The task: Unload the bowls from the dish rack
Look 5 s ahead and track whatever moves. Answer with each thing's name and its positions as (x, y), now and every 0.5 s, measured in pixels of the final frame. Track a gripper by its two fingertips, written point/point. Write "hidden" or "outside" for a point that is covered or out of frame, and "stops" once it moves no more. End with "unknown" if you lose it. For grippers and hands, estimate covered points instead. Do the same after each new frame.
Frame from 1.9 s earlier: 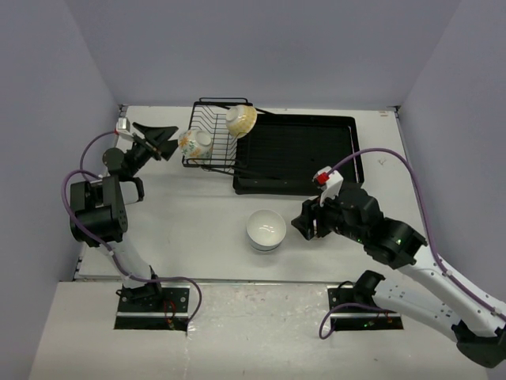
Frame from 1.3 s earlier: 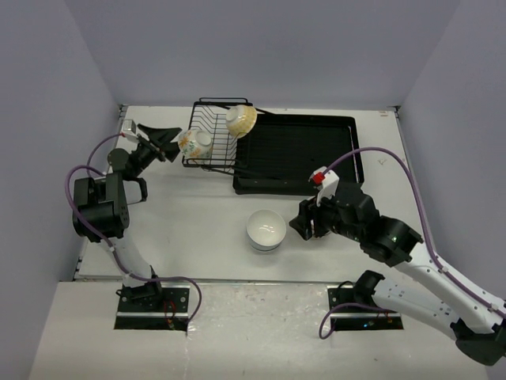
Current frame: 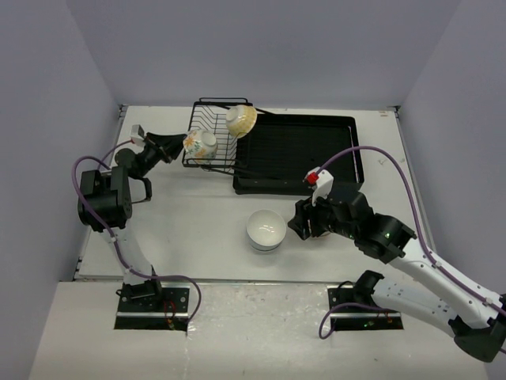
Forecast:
orange flower bowl: (200, 144) (201, 144) (202, 144) (202, 143) (203, 143) (207, 142) (210, 142) (213, 142) (212, 132) (209, 113) (223, 164)
robot's left gripper: (188, 139)/(186, 136) (189, 138)/(187, 134) (190, 137)/(187, 133) (193, 134)/(191, 130) (195, 132)/(193, 129) (201, 130)/(201, 129) (201, 130)/(201, 129) (207, 128)/(206, 128) (206, 120)/(206, 120) (208, 96)/(208, 96) (224, 165)/(225, 165)
robot's right gripper: (289, 223)/(302, 214) (289, 223)/(302, 214) (289, 223)/(302, 215) (289, 223)/(301, 215) (289, 223)/(301, 215) (289, 223)/(301, 215) (289, 223)/(302, 214) (290, 222)/(303, 214) (291, 221)/(304, 213) (302, 186)/(318, 181) (268, 141)/(290, 132)

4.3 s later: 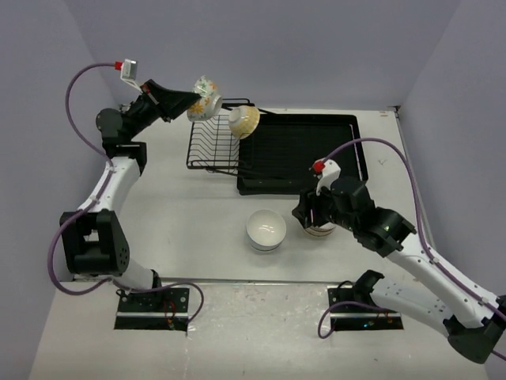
orange flower bowl: (204, 100) (219, 140) (231, 198) (239, 212) (238, 208) (252, 192) (372, 188) (372, 208) (372, 212) (372, 216) (372, 216)
robot's left gripper: (199, 94)/(199, 94) (224, 143)/(224, 143) (238, 210)/(238, 210) (244, 221)/(244, 222) (239, 222)/(239, 222) (200, 182)/(229, 203) (163, 177)/(198, 181) (183, 177)/(216, 180) (201, 151)/(232, 153) (203, 119)/(234, 119) (210, 104)/(231, 97)
robot's right gripper: (294, 211)/(308, 205) (289, 132)/(310, 125) (244, 170)/(265, 157) (243, 208)/(259, 196) (235, 206)/(235, 206) (264, 181)/(265, 180) (390, 196)/(391, 197) (385, 221)/(385, 222) (384, 227)/(385, 228) (380, 217)/(388, 233) (399, 176)/(415, 200)

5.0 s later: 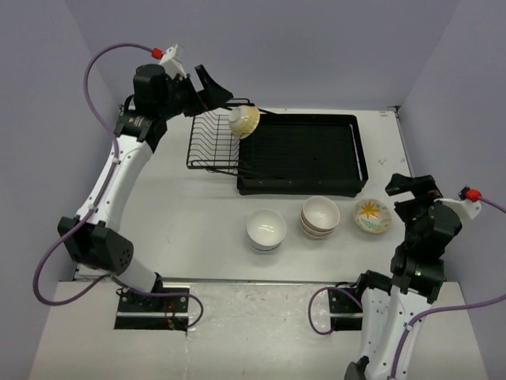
robot's left gripper: (211, 101)/(232, 95) (217, 99)/(248, 98) (130, 148)/(165, 140) (134, 178)/(167, 171) (131, 177)/(165, 169) (134, 176)/(167, 169) stops
robot's right gripper: (397, 175)/(414, 199) (341, 165)/(357, 176) (281, 113)/(290, 122) (259, 108)/(265, 119) (251, 112)/(256, 122) (253, 115)/(255, 125) (260, 113)/(261, 122) (261, 107)/(259, 117) (261, 111)/(260, 121) (260, 107)/(259, 116) (256, 108)/(255, 117)

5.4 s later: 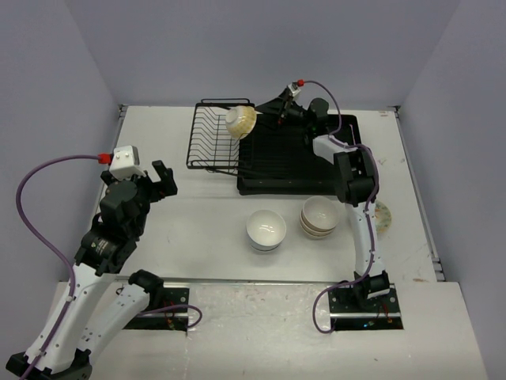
yellow patterned bowl: (241, 121) (241, 121) (241, 121) (241, 121) (241, 121) (240, 121) (241, 120) (241, 117) (239, 109) (245, 102) (287, 100)
robot's right gripper: (255, 110)/(254, 119) (254, 109)/(252, 118) (253, 110)/(251, 119) (250, 112)/(249, 120) (249, 116)/(249, 119) (249, 115)/(248, 116) (249, 115)/(248, 116) (248, 113)/(248, 113) (247, 104)/(247, 105) (254, 96)/(253, 96) (296, 97)/(296, 97)

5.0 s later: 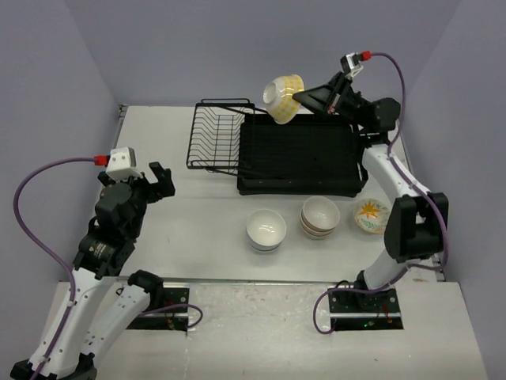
yellow patterned bowl: (284, 99) (348, 124) (376, 175) (380, 206) (377, 212) (375, 215) stops
robot's left gripper: (136, 175)/(168, 169) (134, 175)/(166, 169) (131, 176)/(163, 170) (134, 177)/(166, 171) (131, 178)/(163, 172) (130, 178)/(163, 172) (129, 178)/(162, 171) (118, 189)/(150, 177) (119, 198)/(150, 185) stops
robot's right gripper: (293, 96)/(293, 96) (339, 118)/(339, 118) (371, 170)/(372, 170) (373, 200)/(374, 200) (367, 202)/(367, 202) (360, 212)/(364, 212) (346, 192)/(375, 198) (375, 185)/(409, 192) (362, 201)/(393, 205) (373, 204)/(406, 210) (385, 213)/(420, 219)

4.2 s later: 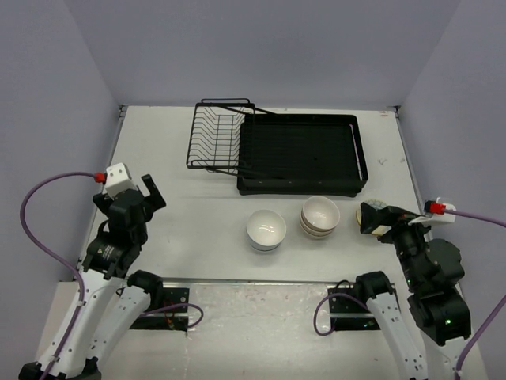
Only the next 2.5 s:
robot's left gripper: (121, 200)/(152, 188) (120, 198)/(151, 186) (114, 200)/(145, 187) (111, 201)/(143, 190) (110, 201)/(141, 190) (114, 200)/(145, 190)
robot's right gripper: (364, 202)/(395, 206) (379, 209)/(413, 215) (391, 215)/(426, 222) (390, 222)/(426, 227) stops

